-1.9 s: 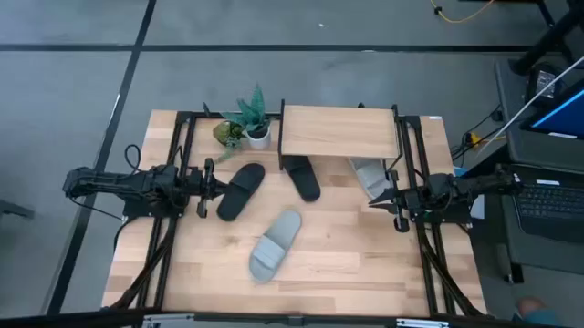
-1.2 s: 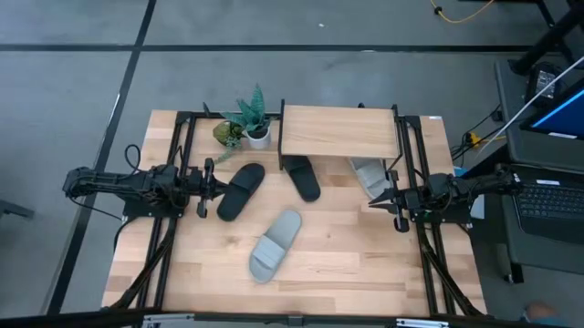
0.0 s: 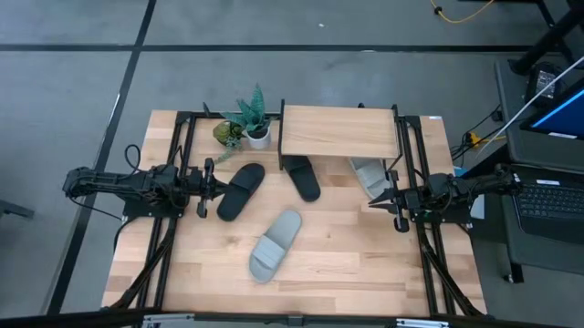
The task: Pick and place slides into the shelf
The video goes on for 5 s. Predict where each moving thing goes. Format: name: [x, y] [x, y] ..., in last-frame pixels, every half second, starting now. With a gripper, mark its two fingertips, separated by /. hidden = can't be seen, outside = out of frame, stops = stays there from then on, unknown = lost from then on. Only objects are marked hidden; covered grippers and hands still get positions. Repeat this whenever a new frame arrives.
robot's left gripper: [235, 189]/[235, 190] [235, 190]/[235, 190] [235, 189]/[235, 189] [235, 190]/[235, 190] [235, 190]/[235, 190] [235, 189]/[235, 189] [234, 188]/[234, 188] [232, 183]/[232, 183] [236, 178]/[236, 178] [236, 191]/[236, 191] [246, 210]/[246, 210]
robot's right gripper: [369, 206]/[369, 204] [369, 206]/[369, 204] [369, 206]/[369, 204] [369, 206]/[369, 204] [369, 206]/[369, 204] [370, 206]/[369, 204] [368, 202]/[368, 201] [371, 192]/[371, 191] [368, 185]/[368, 185] [367, 191]/[367, 191] [368, 202]/[368, 202]

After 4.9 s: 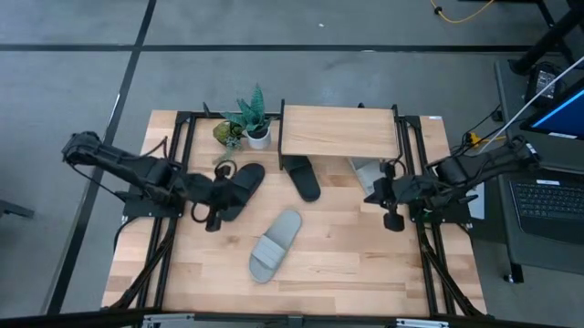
robot's left gripper: [245, 206]/[245, 206] [247, 217]/[247, 217] [253, 217]/[253, 217] stops
robot's right gripper: [365, 202]/[365, 202] [376, 215]/[376, 215] [380, 217]/[380, 215] [373, 218]/[376, 210] [380, 212]/[382, 204] [378, 206]/[380, 199] [378, 205]/[379, 198] [376, 202]/[378, 195] stops

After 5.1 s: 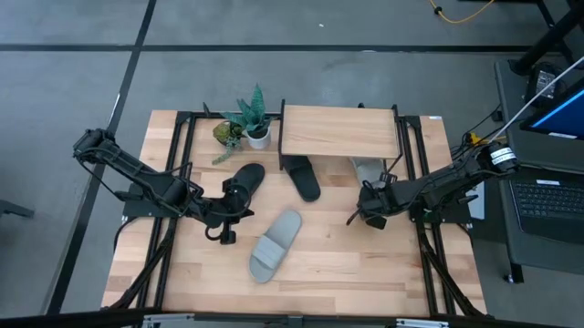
light gray slide sandal: [370, 173] [352, 189] [347, 198] [352, 178] [359, 158] [364, 139] [361, 125] [358, 111] [356, 110] [375, 113] [382, 105]
robot's right gripper: [373, 199]/[373, 198] [361, 215]/[361, 214] [362, 232]/[362, 232] [365, 215]/[365, 214] [373, 191]/[373, 190] [372, 170]/[372, 169] [370, 160]/[371, 160] [363, 143]/[363, 143] [364, 141]/[364, 141] [381, 149]/[381, 149] [384, 139]/[384, 138]

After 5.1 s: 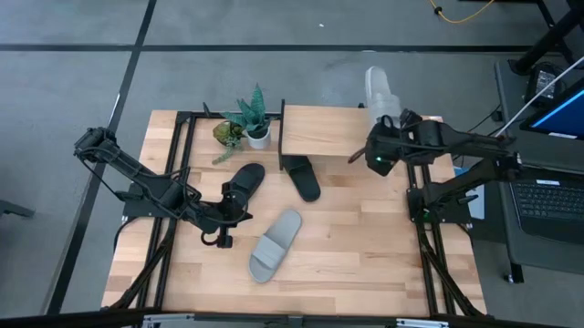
light gray slide sandal: [382, 103] [366, 118] [360, 116] [378, 104] [380, 113] [372, 125] [374, 130] [378, 130] [381, 130] stops
robot's right gripper: [383, 136]/[384, 136] [370, 150]/[371, 150] [365, 152]/[365, 151] [375, 142]/[376, 142] [373, 146]/[373, 146] [372, 154]/[372, 154] [375, 157]/[375, 157] [377, 153]/[377, 153] [383, 157]/[383, 156] [383, 160]/[383, 160] [381, 163]/[381, 163]

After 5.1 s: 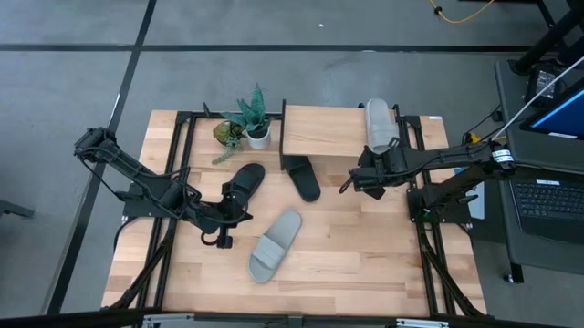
robot's right gripper: [381, 164]/[381, 163] [380, 168]/[382, 165] [381, 170]/[382, 169] [381, 171]/[381, 170] [378, 168]/[379, 167] [380, 168]/[380, 167] [381, 169]/[382, 168] [381, 174]/[381, 172] [379, 174]/[381, 171] stops

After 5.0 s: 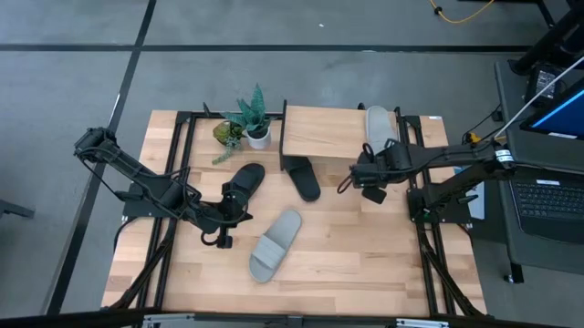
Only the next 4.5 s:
robot's left gripper: [252, 218]/[252, 218] [252, 218]/[252, 218] [252, 218]/[252, 218] [248, 228]/[248, 228] [247, 248]/[247, 248] [252, 267]/[252, 267] [243, 284]/[243, 284] [245, 280]/[245, 280] [249, 275]/[248, 276] [251, 272]/[249, 282]
robot's right gripper: [375, 173]/[380, 165] [370, 170]/[374, 162] [361, 177]/[361, 176] [331, 217]/[331, 216] [322, 220]/[322, 219] [322, 230]/[321, 230] [328, 248]/[328, 247] [331, 251]/[331, 251] stops

